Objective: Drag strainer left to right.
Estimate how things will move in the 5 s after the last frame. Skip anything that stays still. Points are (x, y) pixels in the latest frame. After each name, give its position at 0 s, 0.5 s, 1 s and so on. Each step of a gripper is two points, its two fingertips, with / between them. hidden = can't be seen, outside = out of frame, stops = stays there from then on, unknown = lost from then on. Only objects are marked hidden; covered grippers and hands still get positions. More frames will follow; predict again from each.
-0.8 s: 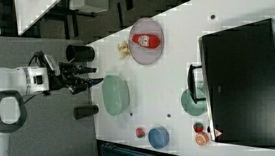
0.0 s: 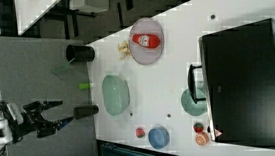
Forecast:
green oval strainer: (116, 95) (116, 95) (116, 95) (116, 95) (116, 96) (121, 97) (130, 96) (139, 94) (147, 93) (154, 92) (162, 91)
black robot gripper: (63, 102)/(73, 118) (83, 100)/(90, 115) (104, 97)/(107, 112) (115, 94)/(117, 109) (120, 91)/(122, 108) (125, 91)/(127, 108) (134, 89)/(136, 106) (144, 86)/(145, 104) (153, 84)/(154, 103) (161, 83)/(163, 101) (169, 81)/(172, 100)

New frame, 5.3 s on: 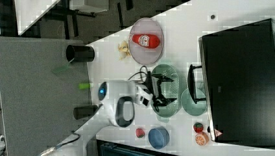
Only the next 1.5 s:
black robot gripper: (174, 81)/(177, 99) (136, 88)/(144, 106) (105, 96)/(115, 115) (95, 105)/(104, 125)

